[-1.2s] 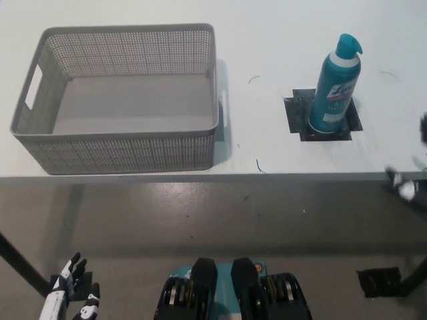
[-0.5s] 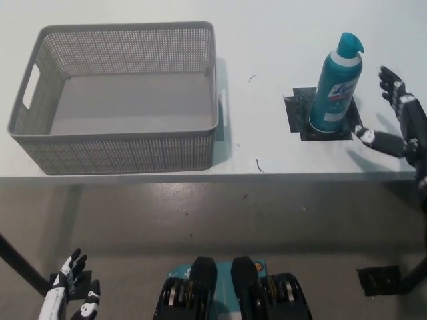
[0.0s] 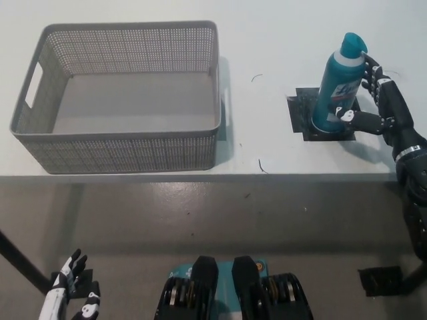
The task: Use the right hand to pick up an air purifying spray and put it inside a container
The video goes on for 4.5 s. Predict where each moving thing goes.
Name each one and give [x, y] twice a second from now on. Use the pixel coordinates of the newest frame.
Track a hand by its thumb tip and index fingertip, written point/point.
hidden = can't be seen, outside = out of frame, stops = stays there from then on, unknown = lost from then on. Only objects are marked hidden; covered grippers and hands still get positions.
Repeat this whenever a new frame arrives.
teal spray can: [337, 86] [337, 86] [355, 72] [382, 28] hidden [136, 2] [154, 63] [155, 80] [163, 108] [163, 108]
left robot hand: [95, 282]/[79, 250] [93, 281]/[77, 249] [99, 280]/[88, 246] [101, 282]/[93, 248] [104, 281]/[93, 248] [104, 277]/[95, 243] [111, 273]/[101, 240] [112, 274]/[103, 240] [108, 275]/[101, 241] [106, 280]/[97, 246]
right robot hand: [337, 111]/[364, 54] [325, 118]/[346, 77] [332, 85]/[338, 74] [357, 35]/[362, 22] outside outside [135, 85]/[143, 68] [133, 93]/[157, 37] [141, 34]/[163, 0] [201, 37]/[227, 0]

